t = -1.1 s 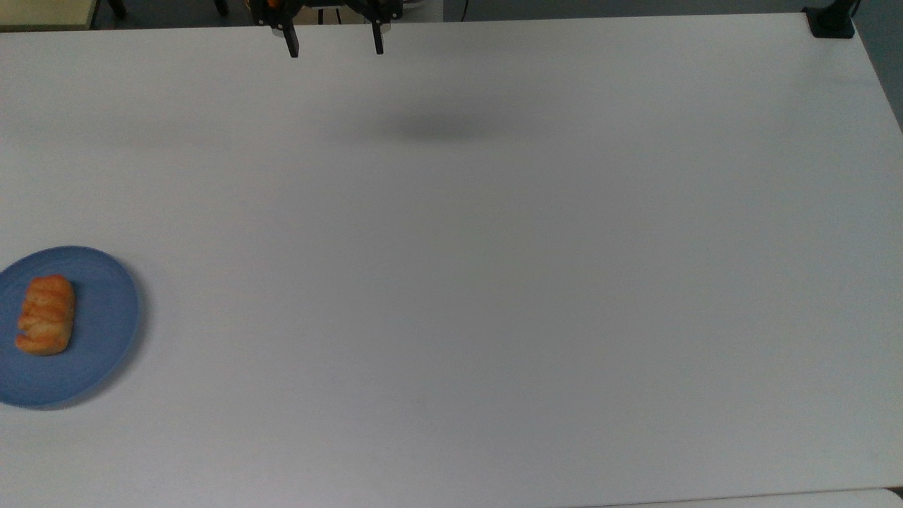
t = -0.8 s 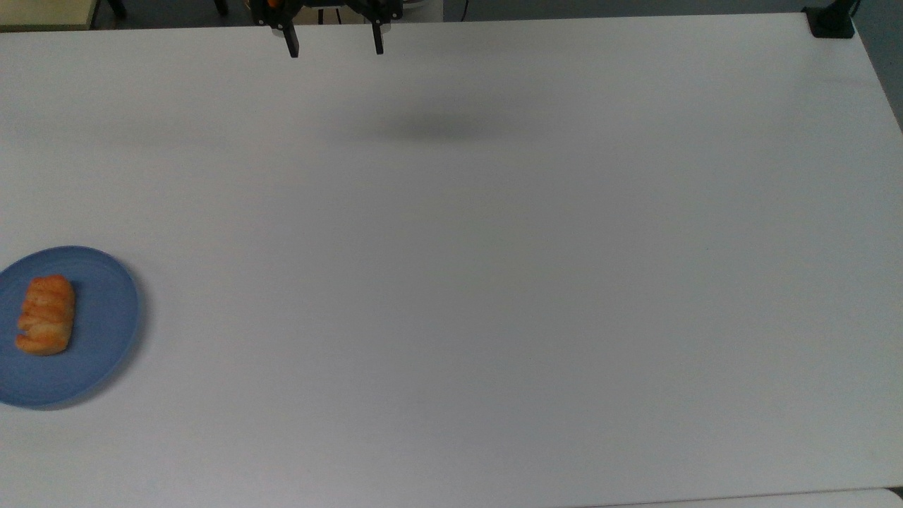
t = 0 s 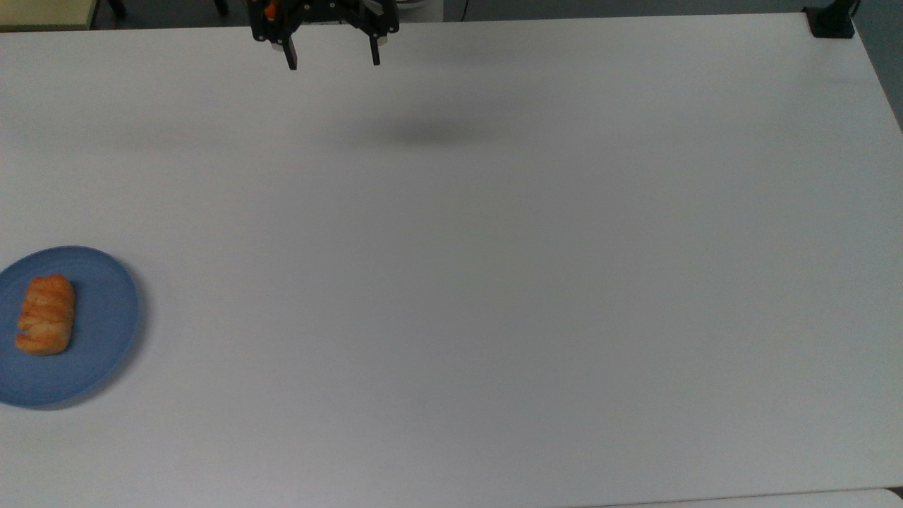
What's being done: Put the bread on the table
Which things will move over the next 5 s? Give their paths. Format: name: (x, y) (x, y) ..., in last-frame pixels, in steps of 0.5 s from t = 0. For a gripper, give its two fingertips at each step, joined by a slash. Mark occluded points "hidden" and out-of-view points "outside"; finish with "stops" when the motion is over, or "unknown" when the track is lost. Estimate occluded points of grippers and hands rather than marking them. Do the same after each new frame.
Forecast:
golden bread roll: (47, 315) (47, 315) (47, 315) (47, 315) (47, 315) (47, 315) (47, 315) (38, 310) (45, 257) (184, 109) (303, 109)
gripper: (296, 66)/(371, 63) (205, 101)/(275, 92) (87, 135)/(159, 134) (19, 187)/(91, 197) outside/(54, 241) outside/(57, 287) (13, 290)/(64, 307) (37, 303)/(45, 306) (8, 255)/(14, 256) (169, 90)/(175, 89) (305, 82)/(310, 82)

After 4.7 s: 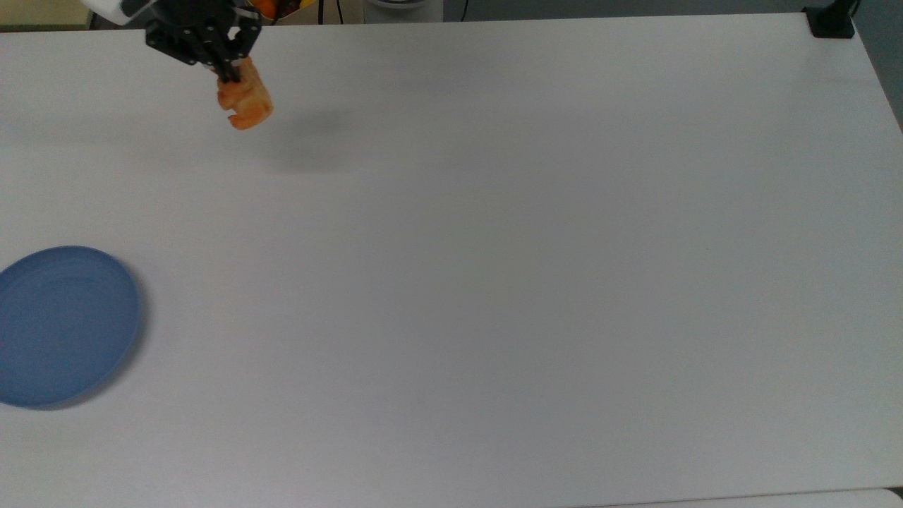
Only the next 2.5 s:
golden bread roll: (243, 92) (344, 121) (367, 151) stops
gripper: (233, 81)/(239, 81) (337, 111)/(341, 111) (361, 146)/(365, 146) (363, 147)/(382, 146) (340, 133)/(392, 129) (312, 69)/(381, 68)

